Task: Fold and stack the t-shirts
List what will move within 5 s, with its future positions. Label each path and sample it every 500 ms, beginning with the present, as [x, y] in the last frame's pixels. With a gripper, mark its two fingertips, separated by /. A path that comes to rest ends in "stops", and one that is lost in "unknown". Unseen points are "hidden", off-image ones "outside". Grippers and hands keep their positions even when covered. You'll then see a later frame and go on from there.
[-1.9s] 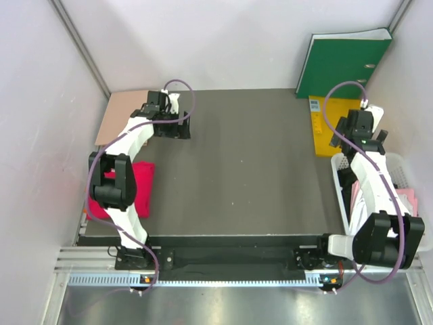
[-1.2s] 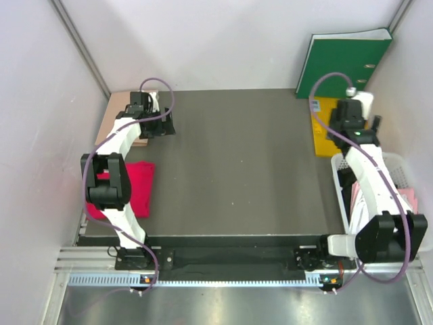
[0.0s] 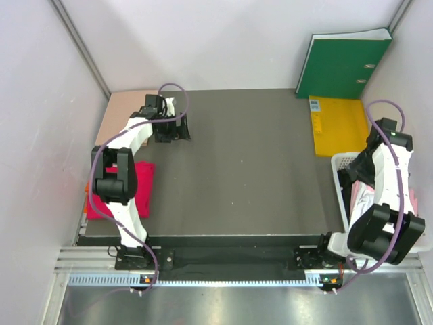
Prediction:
white t-shirt: [380, 211] [380, 211] [380, 211] [387, 205] [393, 186] [331, 143] [246, 131] [272, 159] [273, 159] [269, 157] [240, 145]
robot's left gripper: [172, 141]/[190, 139] [174, 142]/[192, 139] [175, 141]/[193, 138] [173, 140]/[192, 138] [176, 139]/[194, 138] [173, 137]/[192, 135] [165, 130]/[184, 127] [181, 132]/[199, 131] [235, 151]/[249, 154] [235, 165]/[242, 165] [240, 168]/[240, 168]
robot's right gripper: [357, 181]/[379, 199] [365, 211]/[378, 232] [361, 214]/[370, 228] [368, 216]/[369, 216] [411, 157]/[411, 157] [331, 91]/[331, 91] [243, 100]/[243, 100] [284, 141]/[309, 141] [284, 135]/[308, 136] [287, 135]/[311, 138] [290, 135]/[314, 138]

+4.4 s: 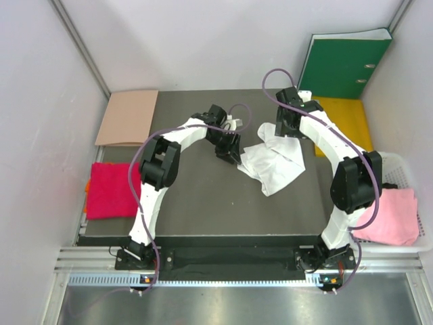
white t-shirt: [273, 159] [243, 146] [213, 133] [222, 131] [274, 143] [232, 145] [224, 151] [220, 156] [220, 157] [220, 158] [218, 167]
robot's left gripper: [234, 163]/[241, 164] [240, 168]/[240, 168] [221, 145]/[221, 145] [243, 80]/[243, 80] [272, 96]/[272, 96] [204, 101]/[204, 101] [168, 155]/[168, 155] [158, 183]/[158, 183] [163, 188]/[163, 188] stops
robot's right gripper: [287, 135]/[311, 137] [290, 135]/[314, 138] [291, 138]/[315, 140] [322, 132]/[345, 140] [333, 137]/[356, 148] [329, 136]/[352, 147] [279, 142]/[301, 147] [248, 140]/[266, 143] [232, 139]/[247, 142] [226, 136]/[226, 136] [242, 142]/[242, 142]

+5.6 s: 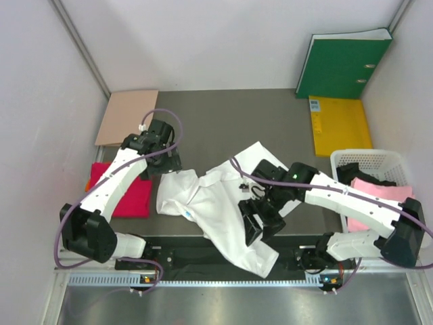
robot's left gripper: [152, 179]/[176, 172] [175, 176]/[197, 173] [177, 170]/[198, 168] [153, 165]/[174, 160] [156, 176]/[174, 167] [159, 179]/[176, 170] [174, 175]/[174, 175] stops
robot's right gripper: [247, 243]/[263, 239] [244, 177]/[263, 177] [259, 159]/[277, 162] [264, 157]/[282, 160] [263, 158]/[281, 162] [263, 158]/[280, 162] [268, 140]/[286, 147] [267, 154]/[276, 158] [269, 167]/[277, 171] [265, 161]/[271, 164] [266, 160]/[266, 160]

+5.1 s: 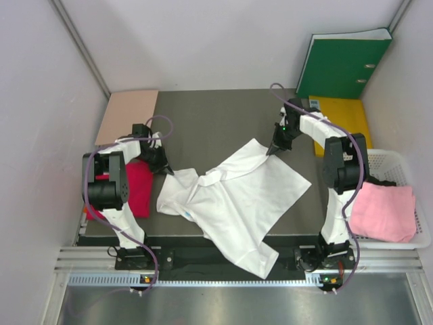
white t-shirt: [232, 202] [231, 191] [225, 134] [230, 140] [230, 172] [227, 170] [223, 153] [222, 166] [224, 170] stops
robot's left gripper: [173, 174]/[173, 174] [164, 141]/[164, 141] [144, 86]/[144, 86] [95, 92]/[95, 92] [135, 86]/[135, 86] [167, 94]/[167, 94] [169, 99]/[169, 99] [171, 137]/[171, 137] [176, 171]/[176, 171] [159, 182]/[180, 175] [161, 161]/[181, 154]
robot's right gripper: [268, 155]/[268, 155] [268, 126]/[268, 126] [311, 84]/[311, 84] [373, 123]/[373, 123] [342, 133]/[343, 133] [297, 122]/[297, 122] [291, 107]/[291, 107] [294, 129]/[294, 129] [283, 142]/[303, 146] [282, 147]/[302, 153] [277, 130]/[295, 136]

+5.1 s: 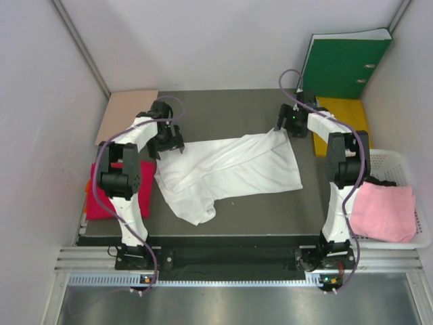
white t-shirt: [223, 172] [222, 169] [218, 161] [215, 157] [215, 157] [216, 155] [221, 152] [225, 150] [225, 150] [225, 150] [222, 147]
robot's left gripper: [161, 159]/[181, 153] [170, 152]/[170, 152] [169, 135]/[169, 135] [158, 129]/[177, 122] [149, 134]/[164, 128] [155, 133]/[169, 126] [156, 129]/[172, 121] [167, 130]/[176, 125] [166, 131]/[174, 127] [170, 127]/[170, 127] [168, 111]/[168, 111]
robot's right gripper: [276, 130]/[292, 135] [283, 133]/[283, 133] [289, 132]/[289, 132] [280, 145]/[293, 149] [278, 141]/[289, 147] [276, 135]/[276, 135] [286, 116]/[292, 119] [287, 127]/[301, 133] stops

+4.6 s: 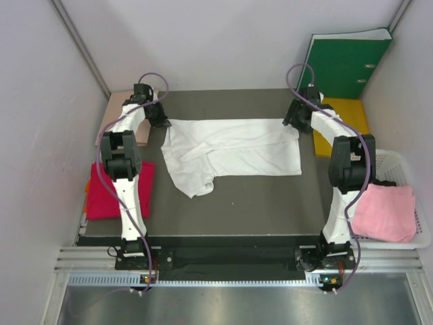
robot's left gripper: [170, 125]/[170, 125] [167, 108]/[167, 108] [162, 113]/[176, 102] [193, 119]/[193, 119] [198, 137]/[198, 137] [197, 155]/[197, 155] [193, 170]/[195, 170] [189, 184]/[206, 187] [191, 196]/[210, 201] [202, 196]/[202, 196] [189, 193]/[189, 193]
robot's right gripper: [287, 125]/[301, 131] [287, 127]/[301, 133] [287, 129]/[301, 135] [287, 131]/[301, 137] [287, 136]/[301, 142] [285, 135]/[301, 142] [295, 144]/[310, 153] [294, 174]/[305, 182] [289, 166]/[298, 174] [284, 162]/[285, 163] [286, 164]/[286, 164]

